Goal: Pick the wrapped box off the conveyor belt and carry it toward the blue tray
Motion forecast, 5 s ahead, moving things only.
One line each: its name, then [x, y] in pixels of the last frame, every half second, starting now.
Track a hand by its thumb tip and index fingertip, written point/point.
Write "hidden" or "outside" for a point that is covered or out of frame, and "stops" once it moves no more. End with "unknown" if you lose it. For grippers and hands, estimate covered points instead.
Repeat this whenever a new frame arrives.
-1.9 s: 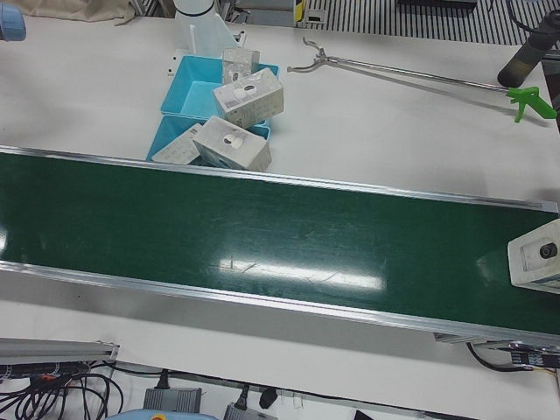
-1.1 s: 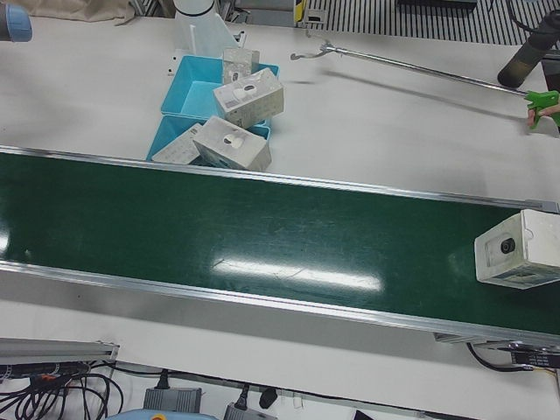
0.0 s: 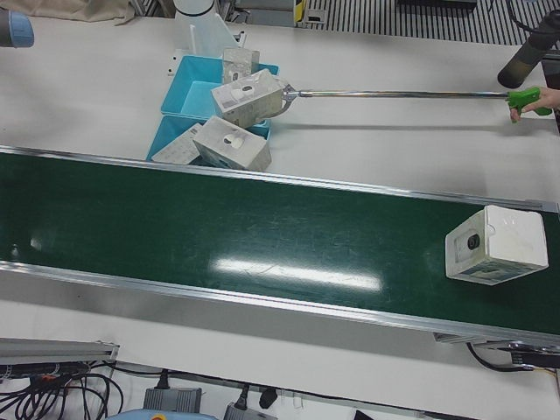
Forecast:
large plastic-wrapped white box: [495, 244] [468, 241] [440, 238] [415, 236] [393, 233] [373, 231] [353, 229] [328, 225] [304, 222] [286, 221] [260, 218]
metal reacher tool with green handle: [409, 94] [463, 92] [516, 89] [476, 113] [428, 134] [421, 136] [414, 139] [461, 118] [494, 88] [427, 75] [397, 78]
small white product box: [248, 99] [331, 109] [415, 119] [421, 155] [401, 178] [401, 179] stops
small white product box: [232, 147] [231, 147] [230, 148] [230, 148] [232, 144] [235, 136] [238, 128] [326, 134] [422, 143] [414, 135] [414, 135]
human hand on the right: [522, 110]/[514, 122] outside outside [558, 149]/[557, 159] [554, 153]/[553, 164] [545, 161]/[545, 172] [537, 168]/[537, 180] outside outside [542, 102]/[533, 119] [504, 106]/[506, 121]

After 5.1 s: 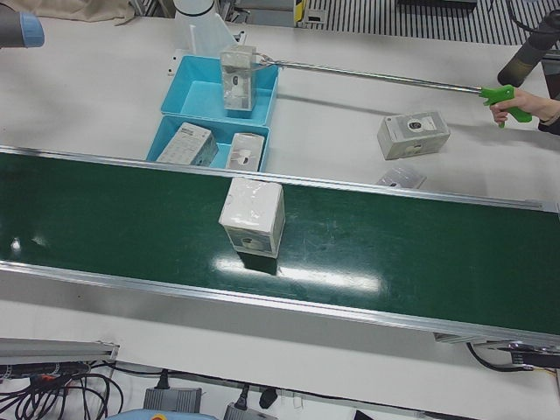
large plastic-wrapped white box: [253, 217] [242, 215] [216, 212] [191, 210] [173, 208] [155, 206] [135, 204] [115, 201] [98, 199] [80, 197] [62, 195]
metal reacher tool with green handle: [389, 79] [401, 72] [423, 82] [436, 92] [404, 97] [372, 102] [351, 101] [337, 96] [345, 98] [349, 108] [351, 122]
small wrapped white product box: [238, 78] [251, 57] [357, 117] [443, 167] [438, 163] [434, 160] stops
white product box with printed label: [186, 150] [186, 150] [186, 150] [186, 150] [186, 150] [186, 150] [185, 151] [183, 151] [185, 157] [187, 161] [189, 163]
human hand on the right: [493, 107]/[499, 122] [510, 115]/[513, 130] outside outside outside [492, 96]/[483, 103] [481, 86]/[476, 94] [461, 68]/[463, 78] [472, 69]/[478, 83] [475, 83]/[485, 96] [471, 107]/[483, 114]

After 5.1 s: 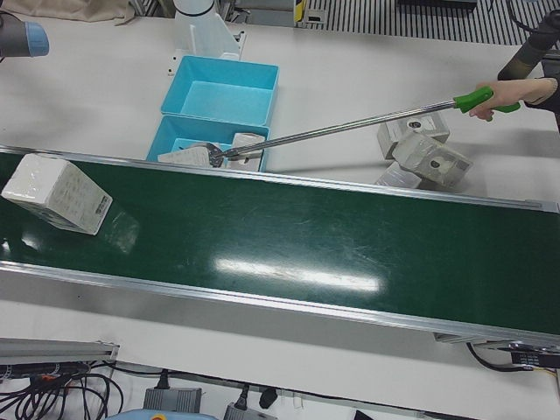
large plastic-wrapped white box: [57, 194] [39, 191] [27, 190] [16, 188] [12, 186] [9, 183] [26, 167] [77, 127] [128, 88] [145, 110] [160, 136]
metal reacher tool with green handle: [352, 126] [437, 90] [481, 98] [514, 117] [491, 109] [453, 93] [429, 83] stops
white product box with printed label: [190, 164] [294, 100] [363, 120] [423, 160] [450, 175] [466, 182] [483, 183] [500, 173] [517, 163] [516, 167] [513, 171]
human hand on the right: [470, 113]/[483, 119] outside outside outside outside outside [508, 172]/[485, 162] [515, 154]/[483, 150] [522, 136]/[480, 138] [526, 142]/[491, 140] [530, 149]/[502, 143]
left five-fingered robot hand: outside outside outside outside outside outside outside outside [109, 75]/[132, 99] [120, 64]/[144, 108] [132, 52]/[156, 118]

